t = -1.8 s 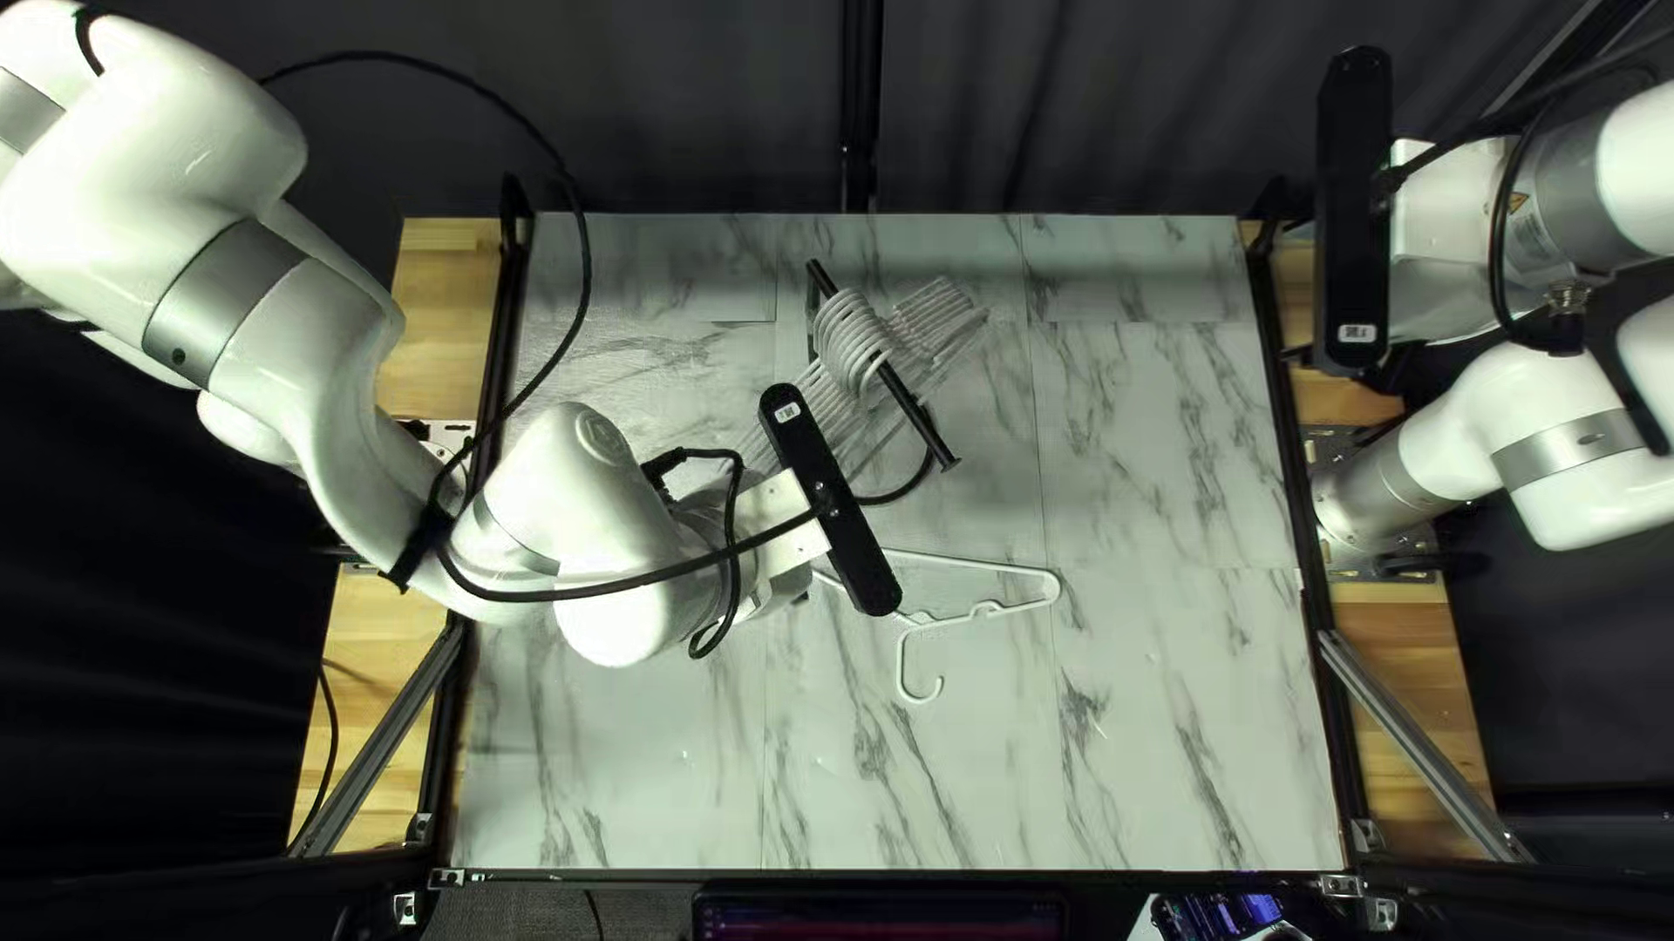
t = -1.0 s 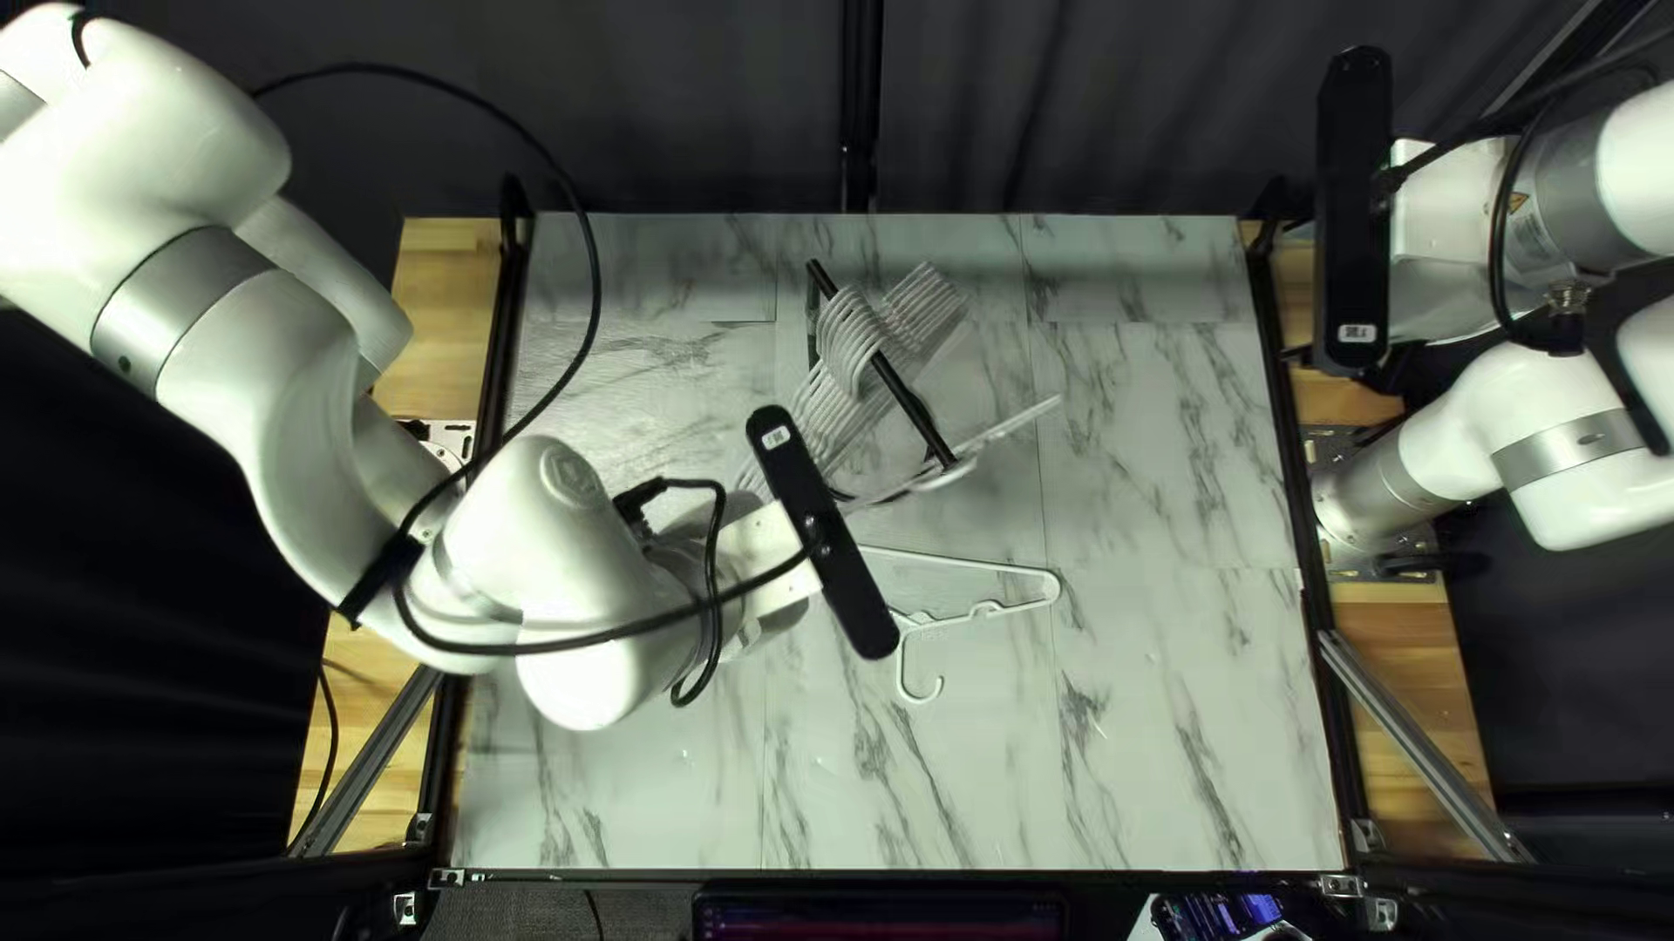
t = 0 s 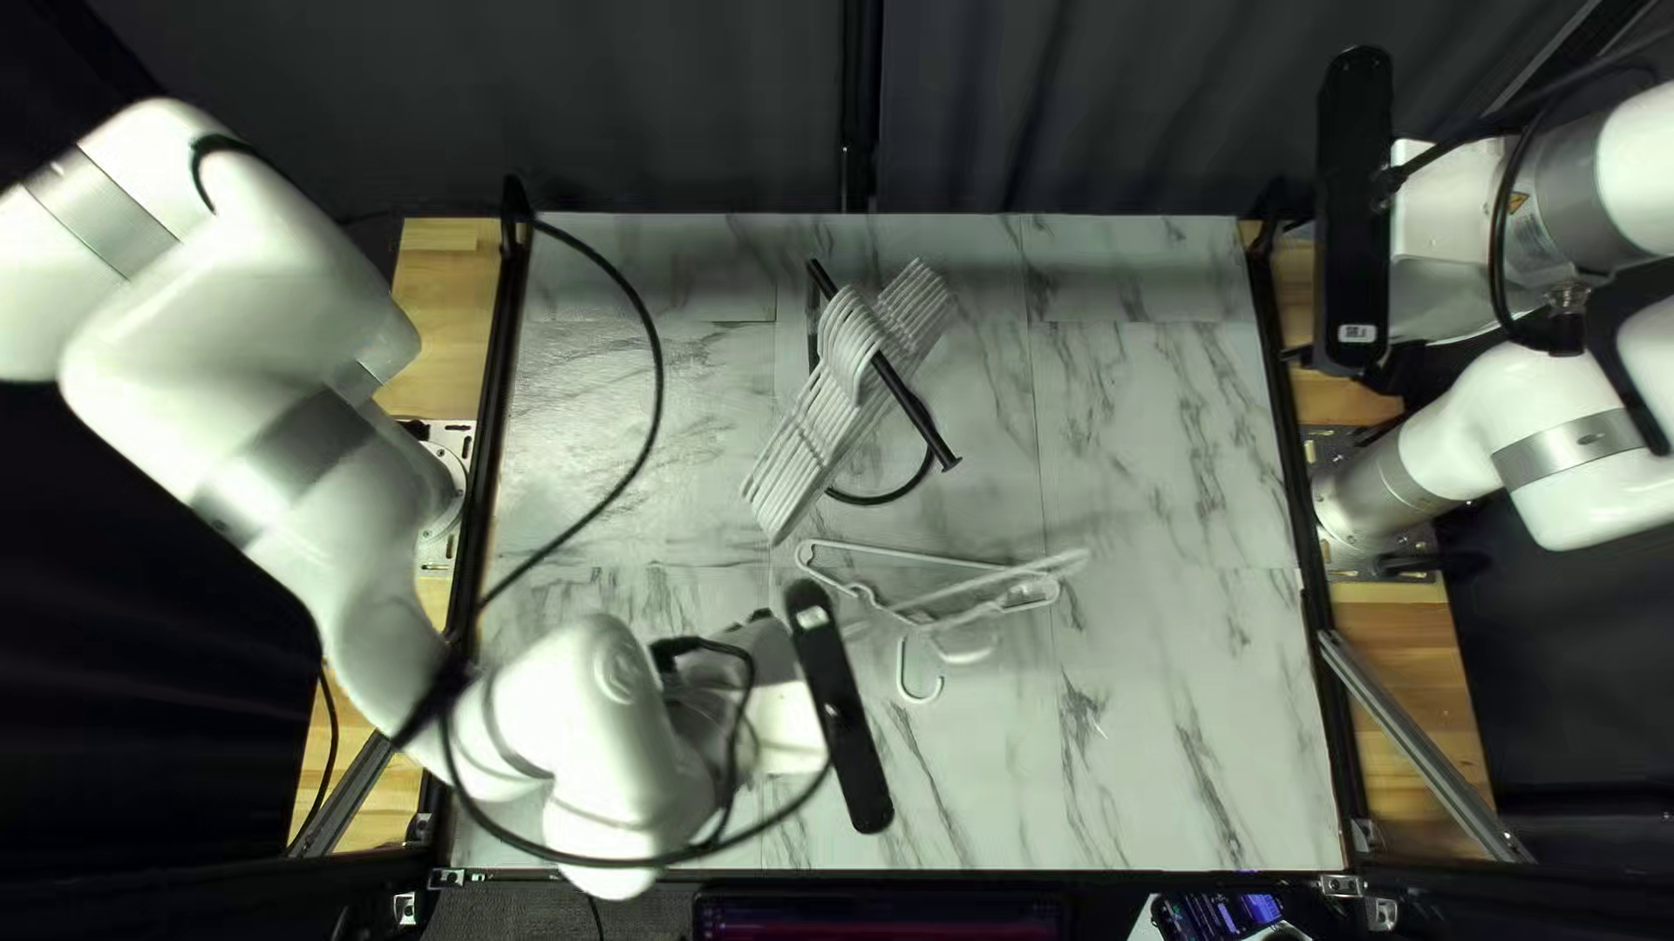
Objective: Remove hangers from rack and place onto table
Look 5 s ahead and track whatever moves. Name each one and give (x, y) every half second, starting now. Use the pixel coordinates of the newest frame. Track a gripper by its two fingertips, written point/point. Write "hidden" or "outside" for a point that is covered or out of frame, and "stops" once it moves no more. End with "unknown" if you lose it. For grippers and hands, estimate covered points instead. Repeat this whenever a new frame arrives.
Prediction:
white plastic hanger: (944, 612) (955, 619) (960, 620) (960, 615) (942, 593) (905, 561) (901, 560) (911, 571) (918, 579) stops
robot's left gripper: (802, 645)/(802, 645) (831, 645)/(831, 645) (830, 629)/(830, 629) (830, 605)/(830, 605) (826, 595)/(826, 595) (792, 575)/(792, 575) (770, 567)/(770, 567) (795, 575)/(795, 575) stops

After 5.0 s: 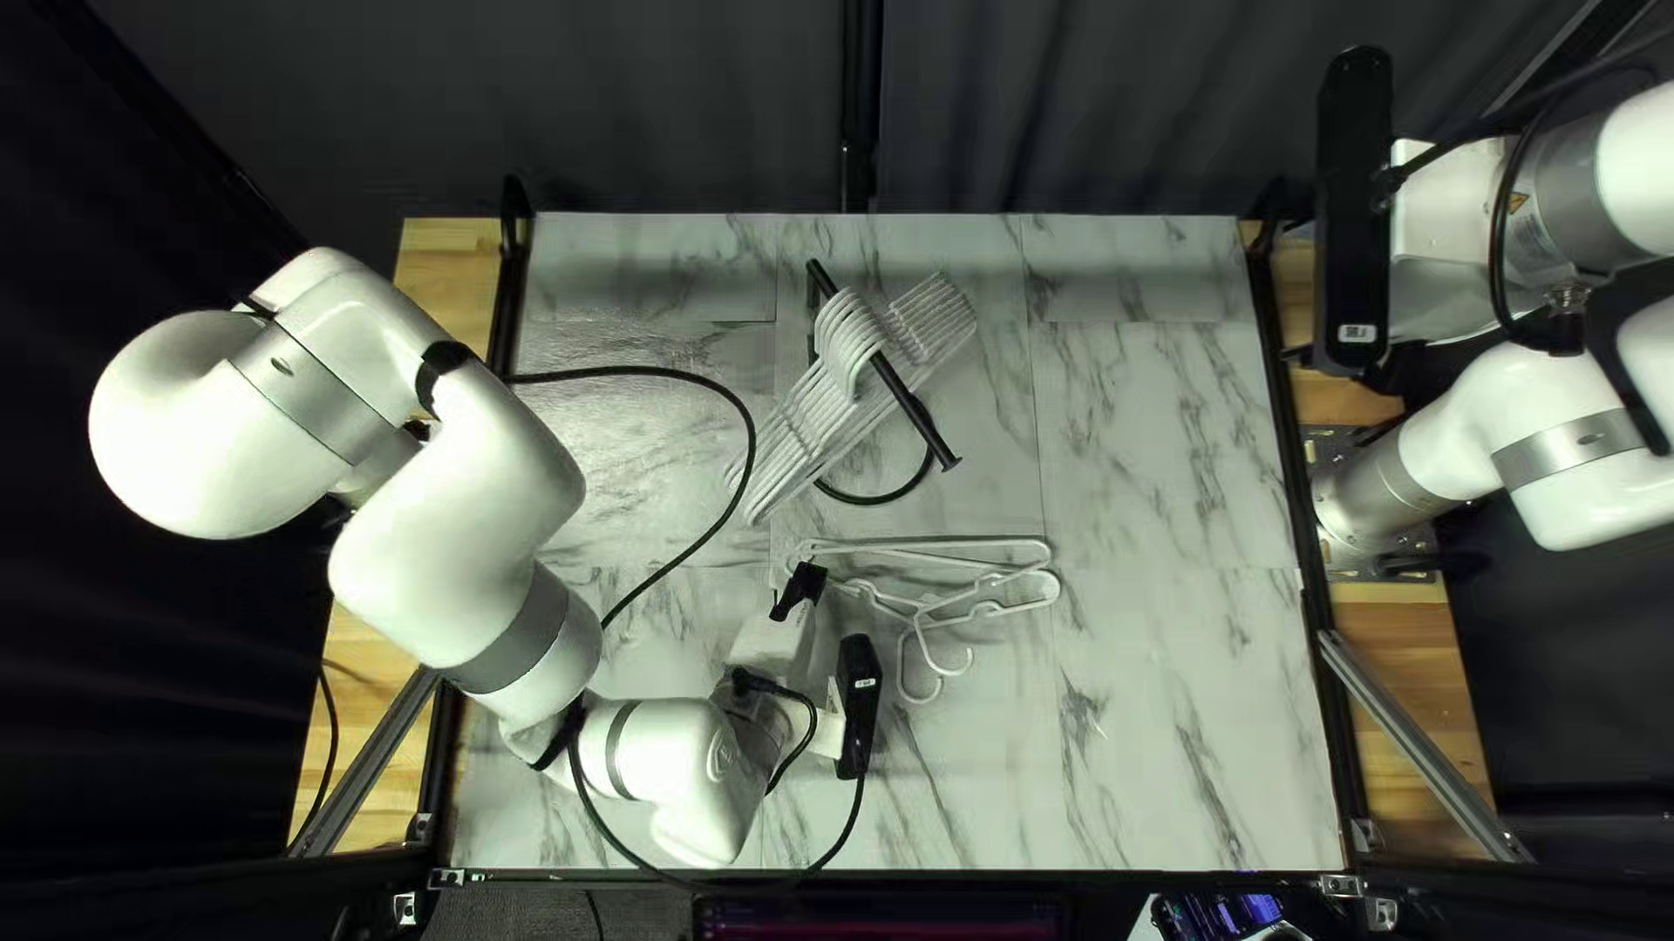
robot's left gripper: (807, 575)/(807, 575) (811, 556)/(808, 615) (811, 565)/(809, 630) (807, 576)/(809, 657) (816, 583)/(818, 666) (794, 626)/(794, 715) (752, 558)/(751, 669) (748, 544)/(747, 657) (685, 301)/(679, 434) (650, 211)/(618, 336) (573, 136)/(547, 269)

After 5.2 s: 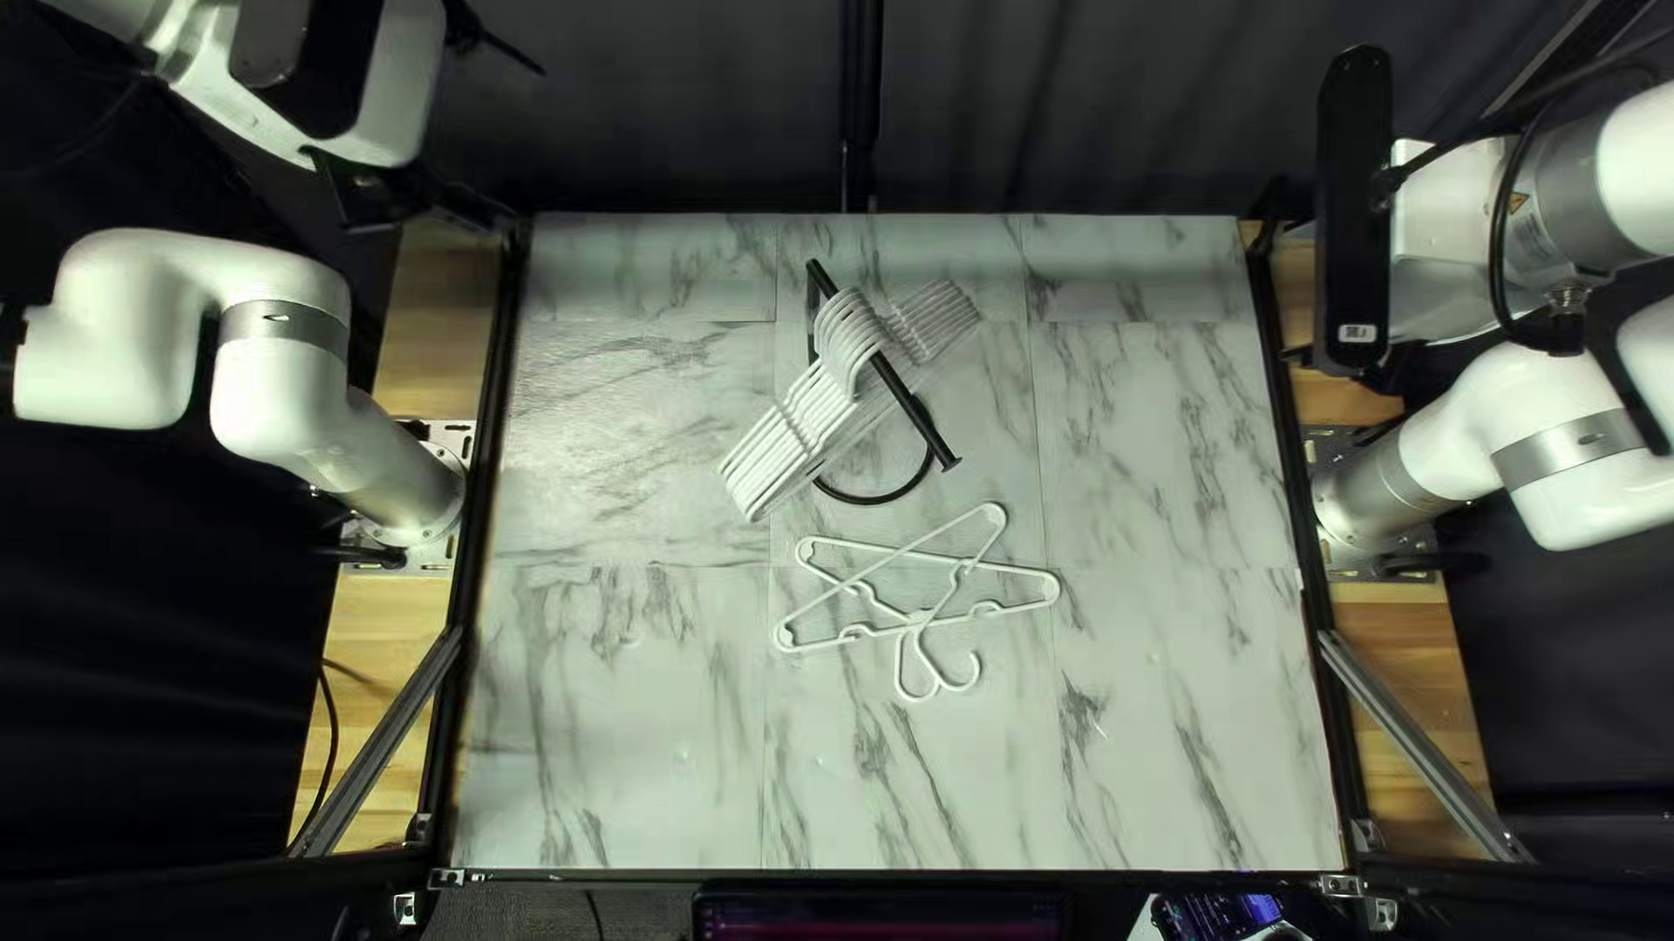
robot's left gripper: (518, 84)/(493, 220) (523, 86)/(523, 223) (633, 90)/(647, 222) (738, 139)/(743, 262) stops
robot's right gripper: (1305, 358)/(1308, 236) (1305, 358)/(1308, 236) (1305, 358)/(1308, 236) (1305, 358)/(1308, 236) (1305, 358)/(1308, 236) (1305, 358)/(1308, 236) (1282, 363)/(1281, 246) (1142, 356)/(1120, 255) (1075, 331)/(1039, 240) (1061, 324)/(1023, 234) (1054, 338)/(1011, 250)

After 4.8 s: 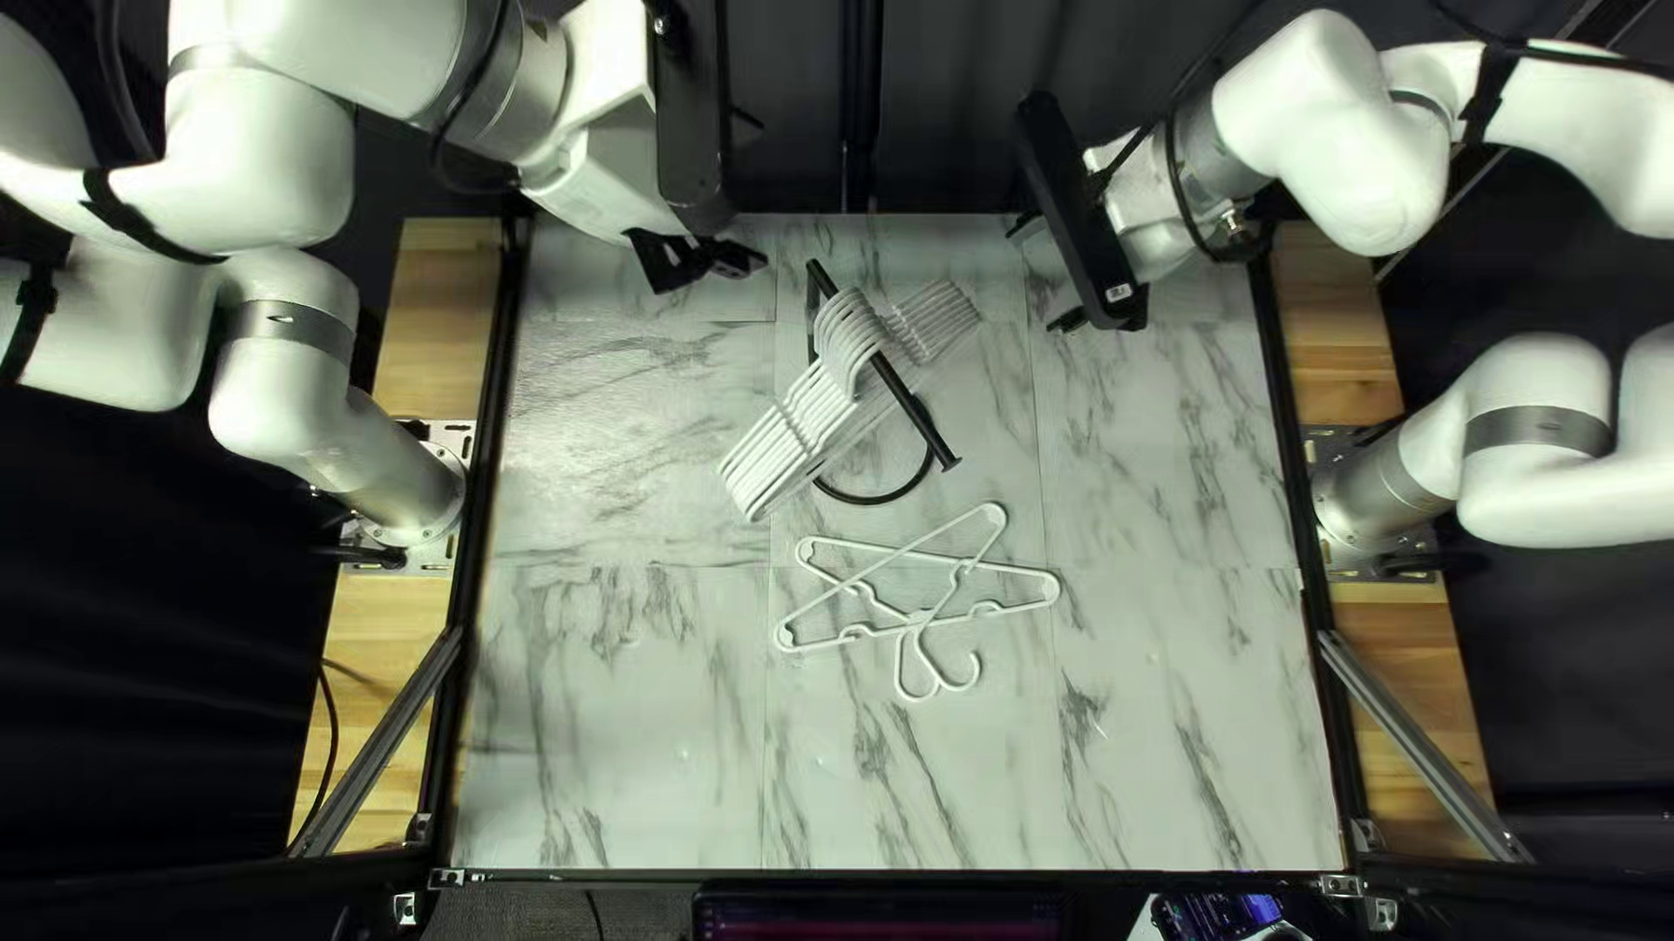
white plastic hanger: (868, 400) (868, 400) (868, 400) (868, 400) (868, 402) (870, 404) (870, 418) (869, 437) (869, 463) (882, 565) (892, 565)
robot's right gripper: (1060, 324)/(1022, 234) (1055, 353)/(1013, 265) (1055, 364)/(1012, 274) (1031, 394)/(986, 308) (1006, 398)/(960, 316) (1004, 400)/(958, 318) (977, 363)/(973, 358) (977, 355)/(977, 355) (999, 394)/(999, 394) (1023, 484)/(1023, 484) (1033, 490)/(1033, 490)

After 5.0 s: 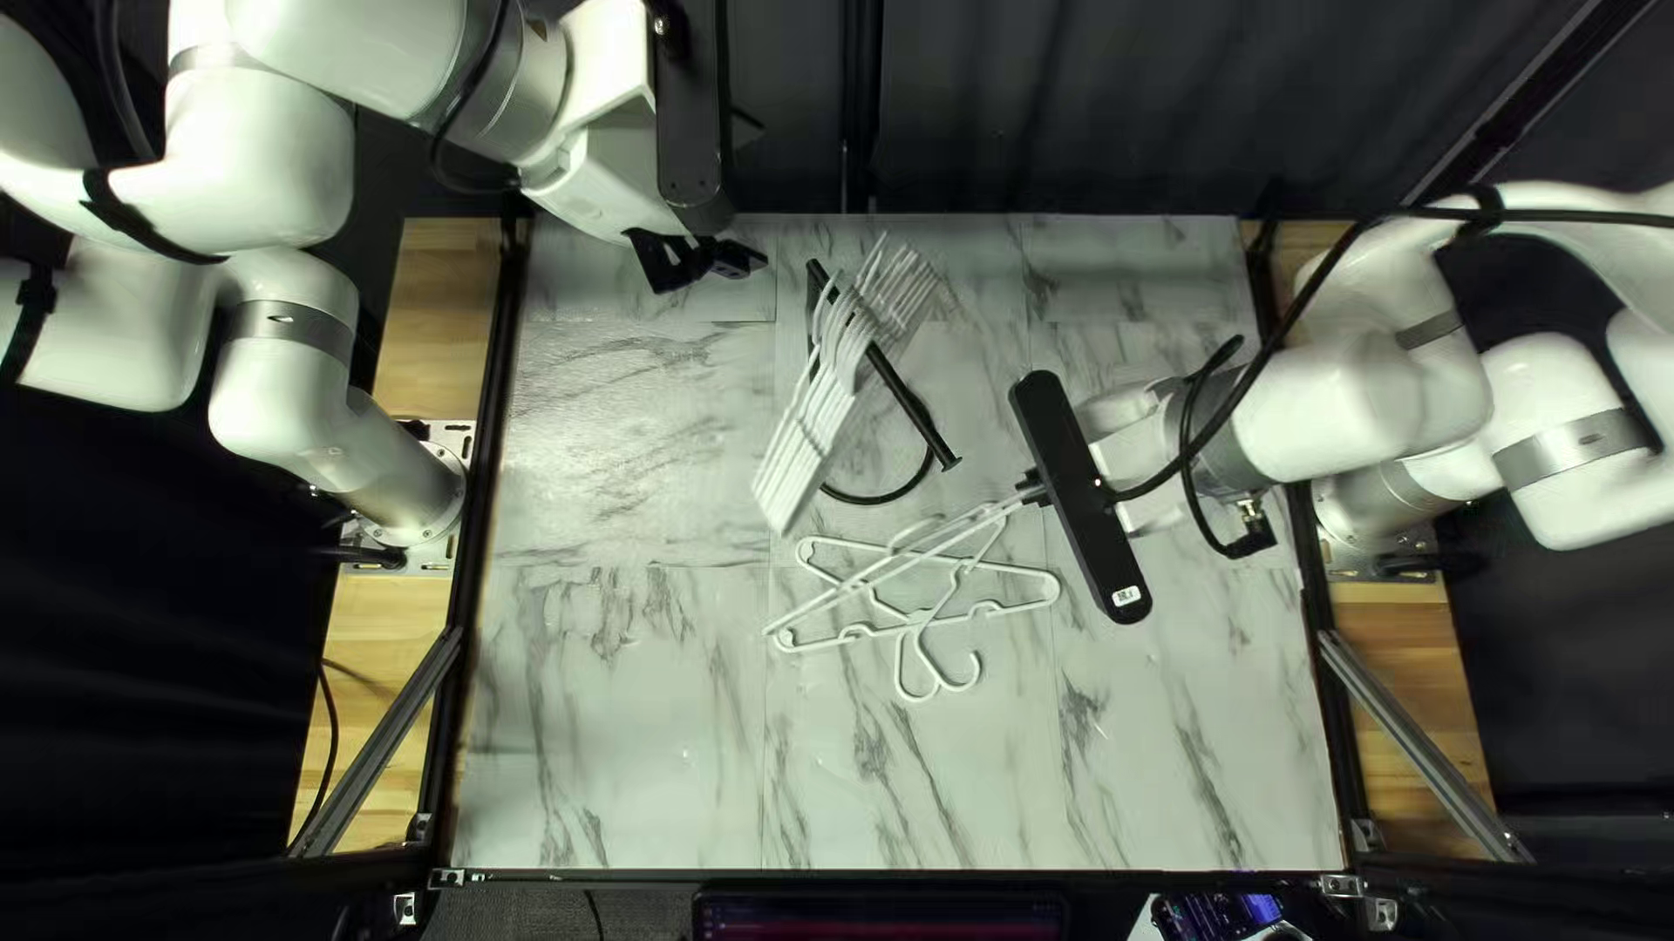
white plastic hanger: (892, 565) (894, 574) (897, 574) (900, 566) (901, 574) (901, 598) (904, 598) (907, 582) (900, 554) (900, 557) (903, 568)
robot's right gripper: (1033, 490)/(1033, 490) (1046, 549)/(1046, 549) (1031, 541)/(1031, 541) (1027, 549)/(1027, 549) (1020, 550)/(1020, 550) (1020, 551)/(1020, 551) (1020, 558)/(1020, 558) (1021, 537)/(1021, 537) (1013, 521)/(1013, 521) (1013, 517)/(1013, 517) (1019, 508)/(1019, 508)

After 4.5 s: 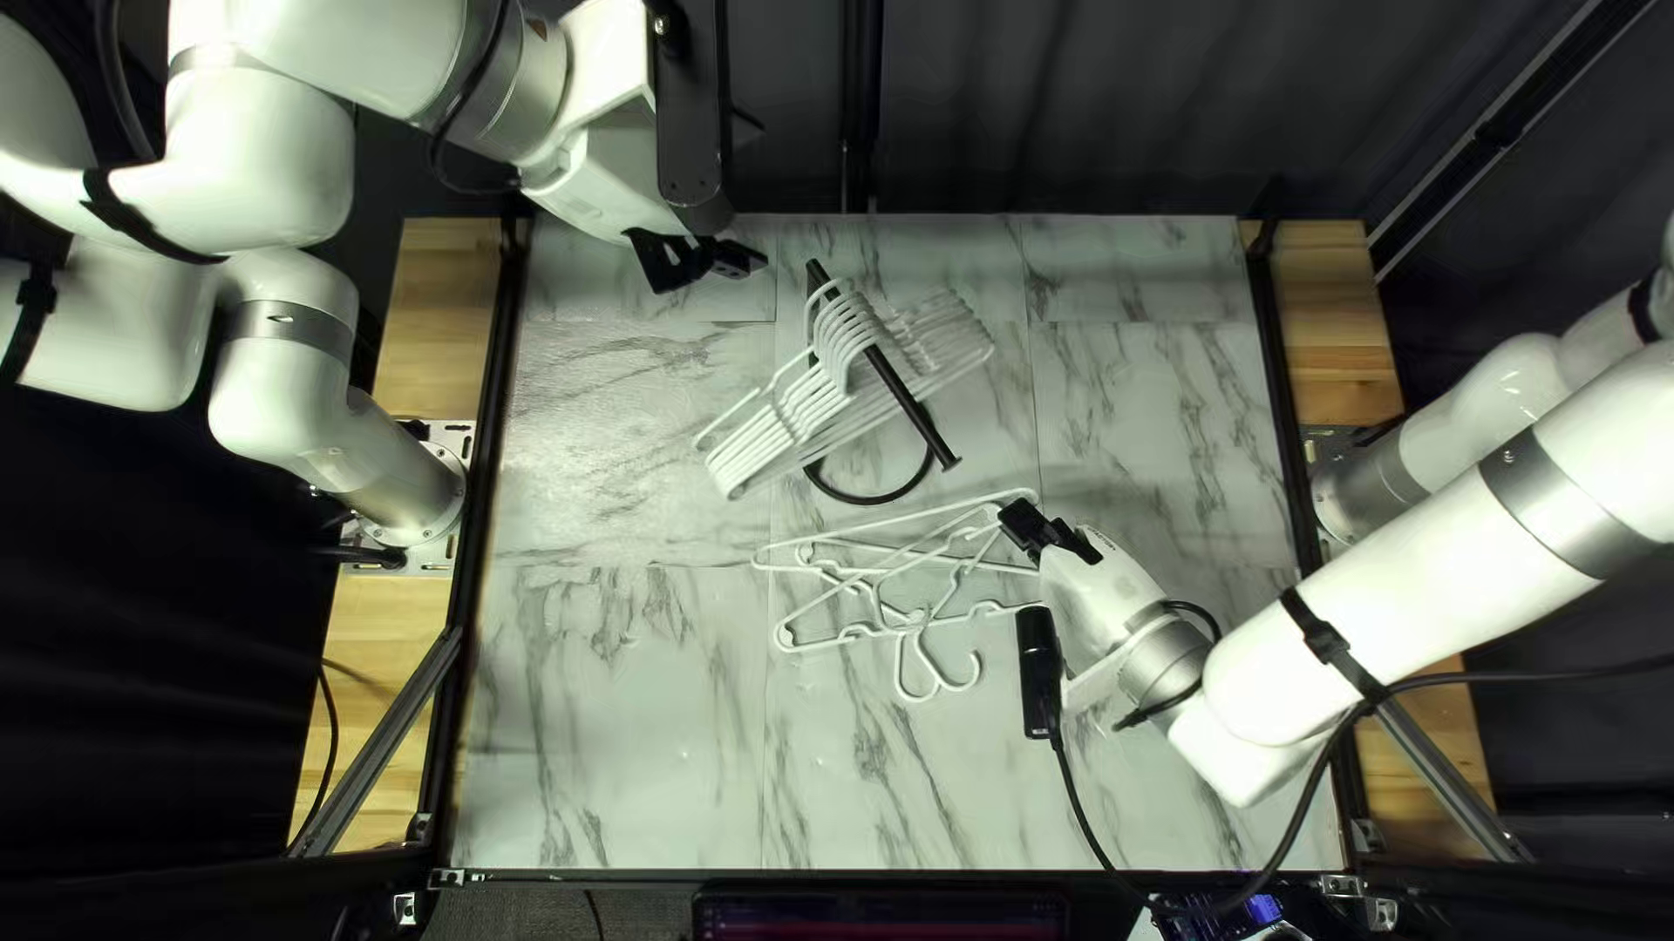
white plastic hanger: (900, 557) (903, 568) (907, 579) stops
robot's right gripper: (1013, 517)/(1013, 517) (1019, 508)/(1019, 508) (1026, 540)/(1026, 540) (1019, 546)/(1019, 546) (1015, 541)/(1015, 541) (1019, 574)/(1013, 528) (1027, 584)/(1011, 531) (1050, 593)/(1031, 523) (1058, 588)/(1044, 512) (1130, 561)/(1089, 479) (1168, 538)/(1120, 450)

